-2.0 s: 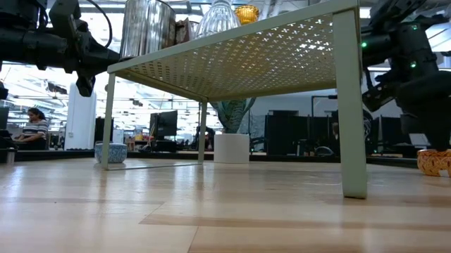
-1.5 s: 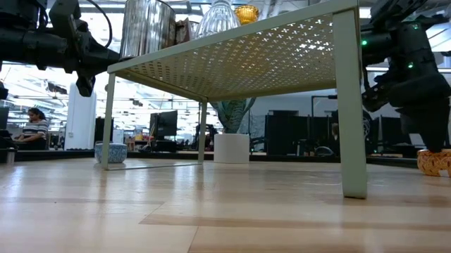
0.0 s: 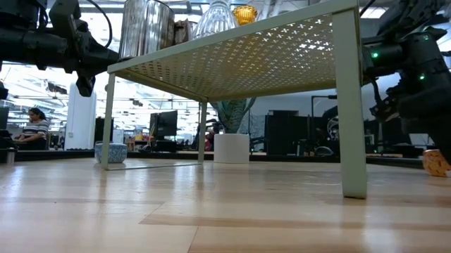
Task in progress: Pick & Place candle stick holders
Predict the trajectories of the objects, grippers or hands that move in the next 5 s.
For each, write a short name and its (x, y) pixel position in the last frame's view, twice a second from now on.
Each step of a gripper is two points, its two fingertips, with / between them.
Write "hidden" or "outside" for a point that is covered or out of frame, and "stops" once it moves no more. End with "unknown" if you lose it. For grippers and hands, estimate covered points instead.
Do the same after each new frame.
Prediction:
orange speckled candle holder: (443, 163) (438, 162) (435, 155) (430, 161) stops
right gripper: (450, 165)/(447, 156) (447, 165)/(444, 155) (448, 155)/(444, 148) (446, 132)/(443, 129) (424, 129)/(421, 127) (415, 130)/(411, 128) (418, 137)/(412, 134) (423, 146)/(414, 142) (435, 151)/(418, 147) (449, 148)/(420, 148) (450, 153)/(419, 150)

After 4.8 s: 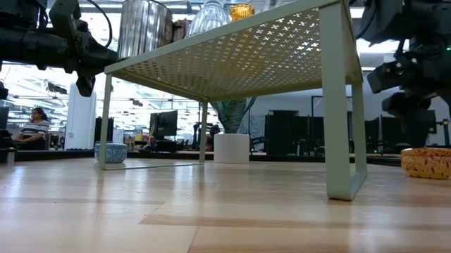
orange speckled candle holder: (428, 163) (428, 163) (428, 163) (428, 163) (428, 152) (426, 139) (426, 131) hidden hidden hidden hidden
right gripper: (450, 146)/(417, 148) (450, 162)/(421, 153) (449, 170)/(423, 157) (446, 176)/(425, 160) (444, 166)/(424, 150) (443, 152)/(423, 137) (421, 127)/(403, 115) (367, 85)/(356, 81) (314, 43)/(308, 47) (284, 30)/(281, 38) (272, 41)/(270, 49)

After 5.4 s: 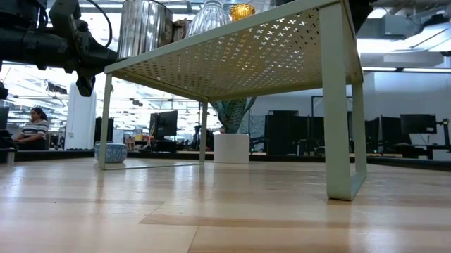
right gripper: (267, 46)/(266, 53) (268, 42)/(264, 51) (292, 10)/(279, 24) outside outside outside outside outside outside (276, 17)/(269, 25) (268, 25)/(263, 32)

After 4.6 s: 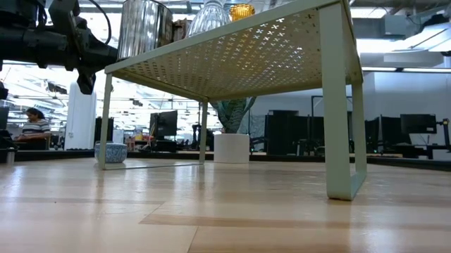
left gripper: (138, 56)/(135, 59) (138, 56)/(135, 59) (138, 56)/(135, 58) (138, 54)/(135, 57) (138, 54)/(135, 57) (138, 53)/(135, 56) (140, 40)/(137, 43) (140, 34)/(137, 37) outside (135, 17)/(143, 18) (121, 53)/(133, 55)
right gripper: (276, 17)/(269, 25) (266, 27)/(261, 34) (262, 32)/(257, 37) (276, 18)/(269, 26) outside outside outside outside (366, 46)/(387, 8) (372, 60)/(396, 22) (372, 60)/(397, 22)

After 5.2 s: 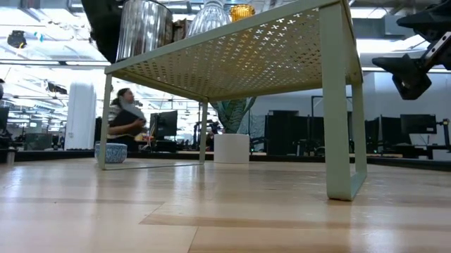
blue patterned candle holder: (111, 153) (111, 153) (111, 153) (111, 153) (109, 153) (106, 153) (105, 153) (103, 154) (102, 154) (126, 128) hidden
left gripper: (115, 66)/(129, 69) (97, 100)/(112, 105) (99, 124)/(118, 125) (101, 140)/(122, 139) (104, 146)/(123, 145) (106, 153)/(121, 149) (96, 156)/(114, 152) (93, 160)/(111, 154) (93, 160)/(110, 155) (124, 133)/(130, 125) (153, 67)/(158, 62)

